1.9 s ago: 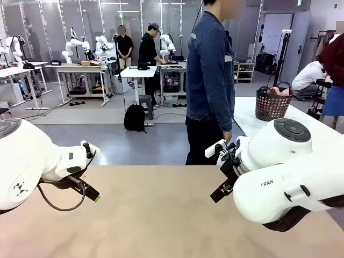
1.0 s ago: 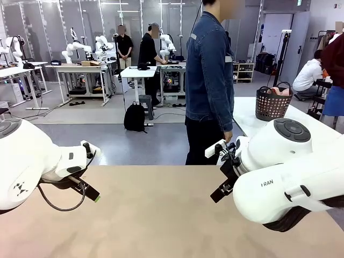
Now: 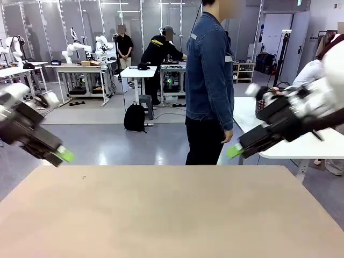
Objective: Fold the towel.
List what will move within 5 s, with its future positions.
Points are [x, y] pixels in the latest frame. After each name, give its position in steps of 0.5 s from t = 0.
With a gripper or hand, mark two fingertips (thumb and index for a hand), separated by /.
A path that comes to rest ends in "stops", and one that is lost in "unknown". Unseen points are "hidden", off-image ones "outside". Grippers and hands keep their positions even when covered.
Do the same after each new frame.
black perforated basket: [273, 104] [273, 104] [273, 104] [273, 104] [273, 104] [272, 104] [269, 104] [260, 102] [250, 106] [238, 126] [253, 152]
pink towel: [274, 102] [274, 102] [274, 102] [274, 102] [274, 102] [273, 102] [270, 102] [261, 99] [250, 102] [238, 123] [252, 150]
hand on the left: [230, 138]/[222, 143] [230, 138]/[221, 143] [229, 138]/[221, 142] [237, 129]/[230, 133] [256, 106]/[255, 110] [270, 88]/[274, 93] [263, 90]/[269, 97] [257, 87]/[262, 95] [240, 89]/[245, 95] [221, 105]/[226, 112] [247, 128]/[259, 135]
hand on the right: outside outside outside outside outside outside outside [254, 82]/[260, 87] [251, 85]/[259, 85] [248, 101]/[257, 101] [266, 124]/[276, 126]
robot's left gripper: [70, 160]/[60, 163] outside outside outside stops
robot's right gripper: [243, 157]/[230, 155] [303, 154]/[309, 136] outside outside stops

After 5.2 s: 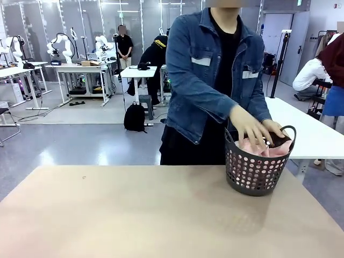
pink towel: [258, 161] [258, 150] [193, 112] [152, 154] [152, 192] [153, 191] [152, 190] [151, 186] [154, 172] [157, 157] [155, 164]
hand on the left: [257, 138]/[272, 144] [254, 134]/[264, 137] [179, 76]/[180, 81] [149, 119]/[147, 125] [160, 158]/[157, 167] [156, 150]/[154, 160] [144, 146]/[144, 156] [126, 146]/[129, 153] [114, 130]/[118, 137] [101, 105]/[106, 114] [97, 112]/[102, 125]
hand on the right: [273, 134]/[284, 137] [273, 133]/[285, 138] [275, 133]/[287, 140] [277, 134]/[289, 141] [253, 143]/[265, 151] [211, 157]/[224, 167] [184, 163]/[195, 175] [187, 150]/[192, 159] [209, 124]/[207, 132] [228, 104]/[226, 114] [228, 112]/[222, 124]

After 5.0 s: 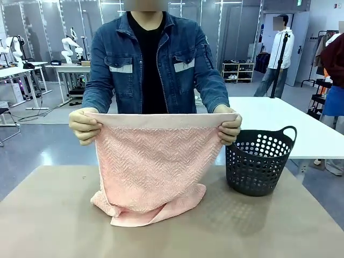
pink towel: [155, 164] [156, 162] [158, 161] [158, 161] [157, 161] [157, 160] [155, 159] [155, 158] stops
hand on the left: [97, 112]/[102, 125] [99, 109]/[98, 120] [102, 106]/[95, 115] [101, 108]/[92, 117] [100, 108]/[91, 116] [99, 106]/[90, 114] [98, 105]/[90, 113] [95, 104]/[90, 111] [90, 103]/[89, 110] [88, 100]/[88, 109] [88, 99]/[87, 109]
hand on the right: [228, 112]/[222, 124] [232, 110]/[227, 122] [236, 108]/[231, 121] [236, 108]/[231, 121] [235, 107]/[231, 120] [235, 106]/[231, 119] [234, 105]/[230, 117] [234, 104]/[230, 116] stops
robot's left gripper: outside outside outside outside outside outside [45, 87]/[61, 64] [86, 106]/[96, 84] [99, 103]/[108, 84] [107, 112]/[115, 94] [110, 124]/[114, 115]
robot's right gripper: outside outside outside [342, 77]/outside [330, 85]/[343, 98] [317, 72]/[330, 90] [268, 63]/[277, 84] [232, 82]/[240, 100] [215, 89]/[221, 106] [213, 97]/[217, 113] [212, 120]/[215, 132]

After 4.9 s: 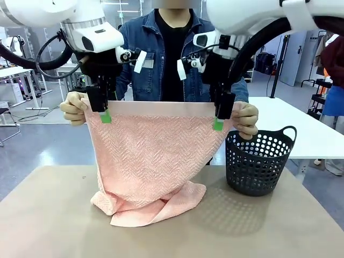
pink towel: [154, 156] [154, 157] [154, 157] [153, 157] [154, 158] [154, 158] [159, 157] [161, 152] [160, 132] [159, 164] [161, 163]
hand on the left: [88, 99]/[87, 109] [89, 100]/[87, 110] [90, 100]/[88, 110] [89, 107]/[86, 119] [86, 124]/[83, 138] [94, 172]/[89, 185] [116, 173]/[112, 184] [125, 150]/[124, 161] [117, 86]/[116, 96] [130, 123]/[130, 134] [133, 123]/[133, 133]
hand on the right: [236, 104]/[232, 114] [238, 105]/[232, 116] [237, 105]/[232, 115] [233, 113]/[229, 124] [227, 131]/[223, 146] outside outside outside [204, 93]/[202, 102] outside outside
robot's left gripper: [108, 122]/[115, 107] [108, 128]/[112, 118] [109, 126]/[110, 125] stops
robot's right gripper: [212, 114]/[216, 130] [212, 124]/[214, 136] [213, 128]/[213, 131] [213, 131]/[213, 131] stops

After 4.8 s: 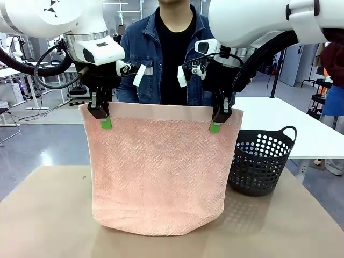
pink towel: [161, 165] [161, 160] [162, 155] [160, 148] [159, 130] [160, 133] [160, 145] [160, 155] stops
hand on the left: [134, 129]/[135, 140] [131, 114]/[131, 123] [129, 99]/[126, 107] [120, 80]/[117, 89] [113, 47]/[110, 57] [105, 57]/[102, 66] [96, 82]/[93, 90] [89, 102]/[85, 108] [89, 102]/[87, 110] [90, 102]/[90, 113] [94, 101]/[92, 111]
hand on the right: outside outside [206, 94]/[202, 104] [201, 85]/[197, 92] outside outside outside [233, 105]/[232, 118] [232, 105]/[230, 117] [232, 104]/[229, 116] [231, 103]/[227, 114]
robot's left gripper: [108, 127]/[109, 127] [108, 127]/[109, 127] [108, 127]/[109, 127] [108, 127]/[109, 127] [108, 127]/[109, 127] [108, 127]/[109, 127] [108, 127]/[109, 127] [108, 127]/[109, 127] [108, 127]/[109, 127] [103, 132]/[111, 116] [101, 124]/[108, 109]
robot's right gripper: [213, 131]/[213, 132] [213, 131]/[213, 132] [213, 131]/[213, 132] [213, 131]/[213, 132] [213, 131]/[213, 132] [213, 131]/[213, 132] [213, 131]/[213, 132] [213, 131]/[213, 132] [213, 131]/[213, 132] [213, 126]/[214, 133] [213, 113]/[216, 130]

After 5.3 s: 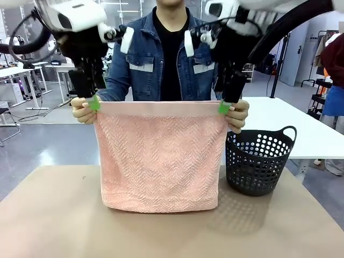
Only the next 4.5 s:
pink towel: [161, 154] [161, 149] [160, 145] [159, 145] [159, 146] [160, 147] [160, 146] [160, 141] [160, 133] [159, 131]
hand on the left: [96, 100]/[94, 109] [91, 92]/[93, 100] [82, 86]/[91, 95] [79, 85]/[88, 93] [78, 86]/[88, 95] [79, 88]/[88, 96] [88, 110]/[95, 118] [111, 159]/[112, 169] [123, 165]/[126, 173] [120, 148]/[124, 156]
hand on the right: [231, 102]/[226, 112] [234, 95]/[226, 104] [236, 92]/[227, 100] [235, 91]/[230, 98] [236, 91]/[231, 98] [236, 91]/[230, 97] [229, 108]/[224, 115] [214, 152]/[209, 161] [205, 162]/[200, 170] [206, 148]/[201, 157]
robot's left gripper: [97, 108]/[104, 90] [99, 96]/[106, 75] [105, 103]/[112, 83] [113, 109]/[116, 98] [112, 109]/[114, 102] [111, 108]/[111, 107] [110, 111]/[110, 110] stops
robot's right gripper: [218, 93]/[221, 112] [220, 79]/[223, 101] [214, 83]/[217, 103] [212, 99]/[214, 113] [213, 105]/[214, 113] [213, 109]/[213, 111] stops

